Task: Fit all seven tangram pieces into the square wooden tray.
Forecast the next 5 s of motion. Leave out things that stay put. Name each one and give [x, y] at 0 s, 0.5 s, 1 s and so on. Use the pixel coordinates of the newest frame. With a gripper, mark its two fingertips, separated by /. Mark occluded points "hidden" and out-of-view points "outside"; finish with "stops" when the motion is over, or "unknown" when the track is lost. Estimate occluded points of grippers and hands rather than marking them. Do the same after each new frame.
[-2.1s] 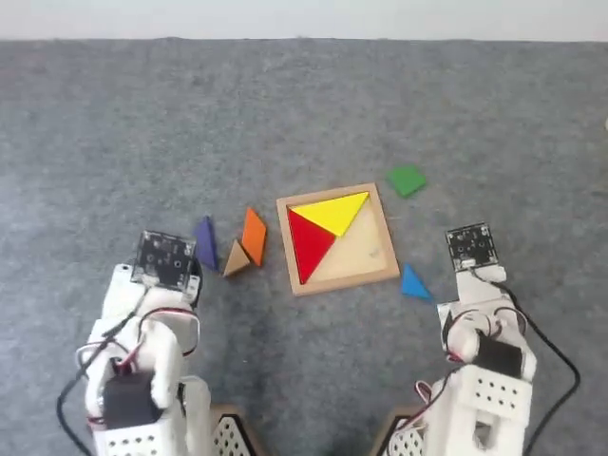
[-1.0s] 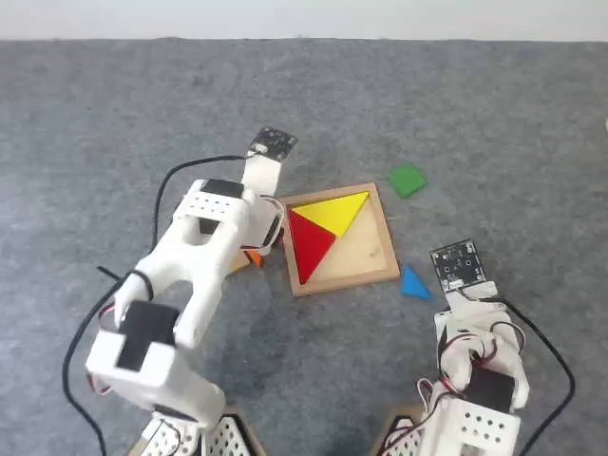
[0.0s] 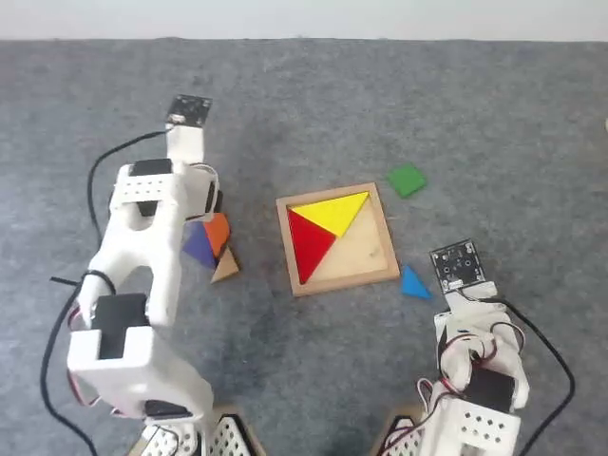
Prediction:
orange parallelogram: [216, 229] [216, 230] [209, 237] [216, 236] [229, 234] [228, 234] [228, 234] [282, 226] [349, 217] [371, 214] [368, 220]
left gripper: [199, 210]/[219, 212] [217, 226]/[243, 235] [207, 234]/[235, 237] [218, 237]/[245, 244] [226, 231]/[253, 241] [210, 223]/[235, 231] [218, 230]/[242, 239] [273, 224]/[296, 232] [340, 215]/[361, 222] [362, 213]/[383, 216] [358, 215]/[379, 216]

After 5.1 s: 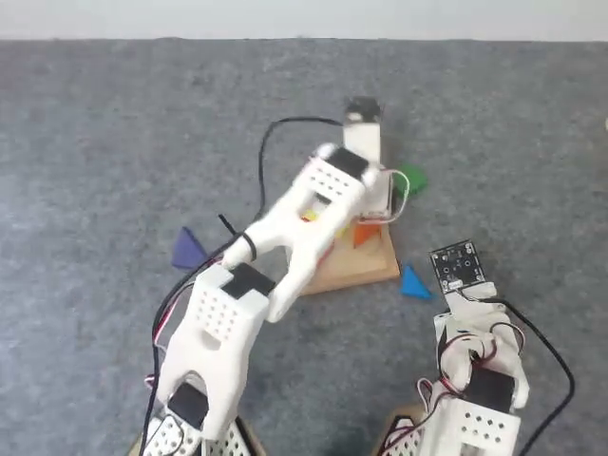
left gripper: [357, 215]/[379, 216] [350, 188]/[371, 190] [352, 193]/[371, 197] [354, 198]/[371, 203] [355, 206]/[370, 213] [353, 219]/[369, 226] [359, 206]/[374, 214] [347, 222]/[362, 231] [335, 242]/[349, 251] [335, 259]/[347, 269] [351, 247]/[363, 257]

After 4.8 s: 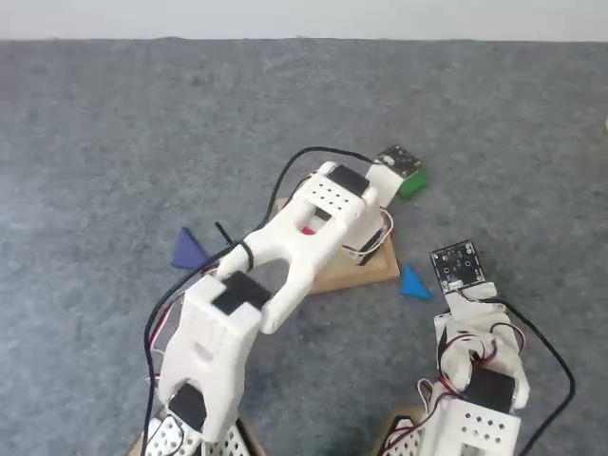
left gripper: [349, 255]/[361, 264] [353, 237]/[366, 245] [361, 221]/[374, 230] [359, 198]/[372, 207] [253, 139]/[267, 142] [203, 236]/[219, 244] [224, 276]/[243, 288] [223, 270]/[245, 282] [221, 265]/[246, 279] [210, 263]/[234, 277] [218, 262]/[237, 273]

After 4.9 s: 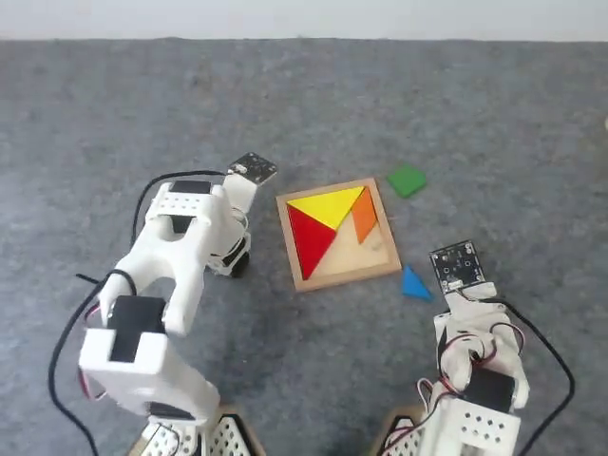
small tan triangle: hidden hidden [244, 239] [253, 230] [262, 220] [267, 213] [263, 213] [256, 224] [250, 236] hidden hidden
left gripper: [218, 265]/[237, 276] [221, 250]/[237, 260] [226, 236]/[241, 245] [237, 229]/[253, 237] [248, 222]/[264, 229] [249, 209]/[266, 215] [250, 207]/[271, 211] [251, 219]/[273, 225] [241, 220]/[263, 228] [242, 227]/[260, 245] [245, 231]/[262, 254]

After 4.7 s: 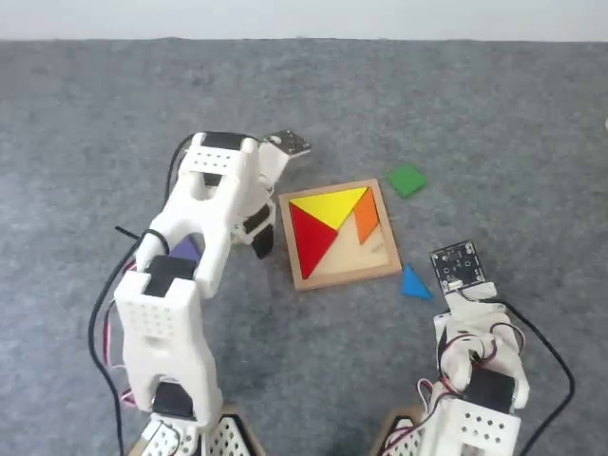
left gripper: [245, 235]/[262, 257] [244, 228]/[263, 251] [244, 222]/[263, 245] [243, 216]/[263, 239] [241, 226]/[257, 252] [241, 224]/[252, 246] [233, 209]/[245, 228] [236, 214]/[249, 233] [240, 219]/[252, 237] [242, 218]/[254, 236] [241, 213]/[253, 228]

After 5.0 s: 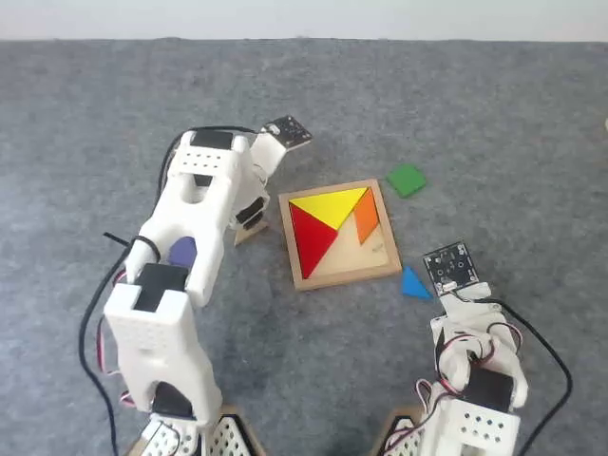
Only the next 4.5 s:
small tan triangle: [249, 230] [252, 231] [254, 231] [263, 231] [299, 227] [350, 223] [351, 229] stops
left gripper: [241, 213]/[253, 228] [245, 217]/[256, 234] [249, 221]/[260, 240] [258, 224]/[269, 243] [295, 221]/[307, 238] [344, 217]/[364, 226] [347, 217]/[369, 226] [340, 209]/[361, 217] [326, 195]/[345, 202] [337, 208]/[354, 216]

